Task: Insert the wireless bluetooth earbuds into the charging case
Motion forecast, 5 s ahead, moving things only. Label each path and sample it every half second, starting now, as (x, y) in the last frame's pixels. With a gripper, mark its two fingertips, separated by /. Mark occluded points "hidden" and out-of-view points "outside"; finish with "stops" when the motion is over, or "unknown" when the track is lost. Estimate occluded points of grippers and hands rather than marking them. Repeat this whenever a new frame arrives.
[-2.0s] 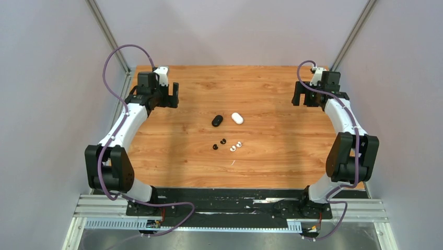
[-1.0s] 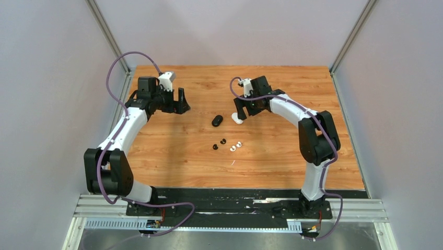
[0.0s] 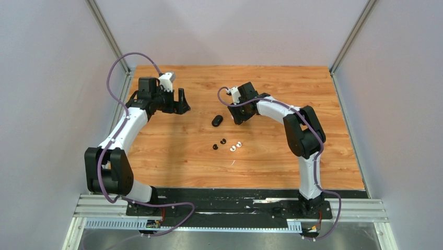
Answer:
white charging case: hidden hidden (229, 87) (225, 86) (225, 87) (225, 91) (224, 92) (222, 93) (223, 92) (222, 93) (223, 96)
robot's left gripper: (175, 106)/(189, 108) (189, 102)/(200, 105) (216, 86)/(222, 93) (221, 85)/(224, 88) (225, 84)/(226, 86) (225, 87)/(226, 89) (223, 91)/(223, 96) (223, 93)/(223, 98) (223, 92)/(223, 98) (223, 93)/(223, 97) (222, 96)/(223, 100)
robot's right gripper: (236, 123)/(243, 118) (242, 123)/(245, 117) (229, 94)/(233, 87) (226, 93)/(229, 85) (225, 92)/(229, 84) (229, 90)/(239, 72) (231, 102)/(233, 86) (227, 99)/(227, 92) (227, 97)/(227, 93) (226, 96)/(227, 90) (229, 89)/(231, 82)

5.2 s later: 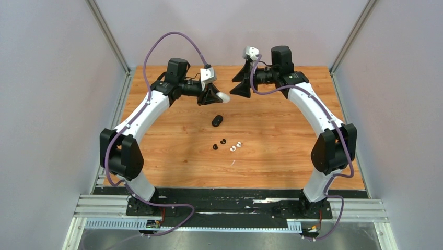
white charging case: (223, 97) (223, 93) (222, 92) (221, 92) (222, 92) (222, 91) (222, 91) (223, 91) (223, 91) (224, 90) (226, 89)
robot's right gripper: (230, 92)/(232, 81) (227, 97)/(227, 88) (226, 96)/(226, 93) (226, 96)/(226, 92) (226, 96)/(226, 92) (226, 95)/(227, 89) (227, 93)/(229, 87) (228, 92)/(229, 86) stops

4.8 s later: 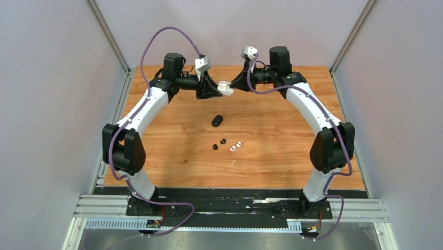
white charging case: (225, 88) (227, 91) (225, 101) (226, 102) (226, 102) (226, 102) (226, 102) (224, 102) (215, 97) (208, 101) (206, 104)
robot's left gripper: (222, 91)/(223, 94) (218, 86)/(221, 95) (222, 86)/(226, 91) (222, 92)/(225, 96) (224, 95)/(226, 97) (226, 96)/(227, 96) (226, 96)/(227, 97) (225, 96)/(225, 97) (213, 91)/(214, 92) (207, 96)/(208, 96) (205, 99)/(205, 100)
robot's right gripper: (231, 85)/(231, 84) (234, 90)/(234, 89) (229, 96)/(229, 95) (228, 97)/(228, 95) (229, 96)/(229, 95) (229, 96)/(229, 95) (228, 96)/(228, 94) (231, 96)/(232, 87) (248, 114)/(250, 105) (243, 141)/(241, 136) (242, 148)/(240, 144)

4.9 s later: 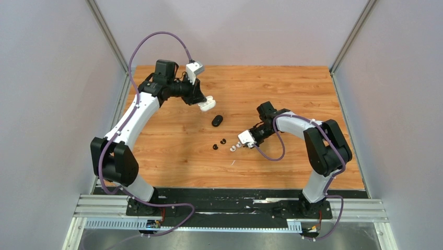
white charging case: (206, 104) (206, 105) (206, 104) (207, 105) (209, 106) (212, 108) (218, 111) (223, 114) (224, 116) stops
white earbud: (239, 144) hidden hidden hidden (237, 118) hidden hidden hidden hidden (227, 115) hidden
robot's left gripper: (205, 99)/(206, 99) (204, 100)/(205, 101) (204, 99)/(204, 100) (203, 99)/(204, 99) (204, 99)/(205, 100) (219, 107)/(219, 107) (223, 109)/(224, 110) (225, 109)/(225, 110) stops
robot's right gripper: (243, 147)/(241, 143) (241, 150)/(238, 146) (241, 149)/(238, 145) (238, 145)/(236, 142) (237, 134)/(236, 133) (235, 105)/(234, 104) (226, 113)/(226, 111) (226, 112)/(226, 111) (228, 113)/(227, 112) (230, 116)/(230, 115) (231, 116)/(230, 115)

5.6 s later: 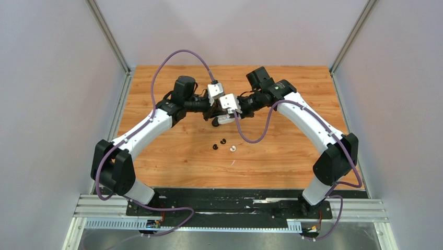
white charging case: (226, 118) (224, 116) (222, 115) (222, 114) (220, 113) (219, 112) (219, 111) (220, 110) (225, 110) (227, 115) (228, 115)
robot's right gripper: (231, 117)/(231, 116) (229, 118)/(228, 114) (228, 116)/(227, 112) (227, 116)/(227, 111) (227, 115)/(226, 109) (226, 114)/(225, 112) (225, 116)/(224, 110) (224, 111)/(224, 107) (235, 102)/(236, 100) (238, 103)/(238, 102) (237, 108)/(237, 106)

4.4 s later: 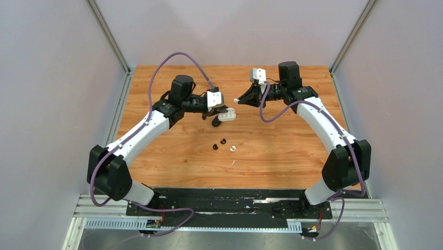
white earbud: (236, 100) (234, 105) (232, 108) (231, 109) (231, 111) (231, 113) (230, 114) (230, 114) (229, 117) stops
robot's right gripper: (238, 102)/(238, 100) (237, 107)/(237, 105) (235, 109)/(234, 107) (234, 111)/(234, 109) (233, 113)/(233, 111) (233, 114)/(233, 112) (233, 115)/(233, 114) (233, 115)/(232, 114) (232, 120)/(230, 116) (233, 118)/(231, 111) (237, 113)/(236, 102)

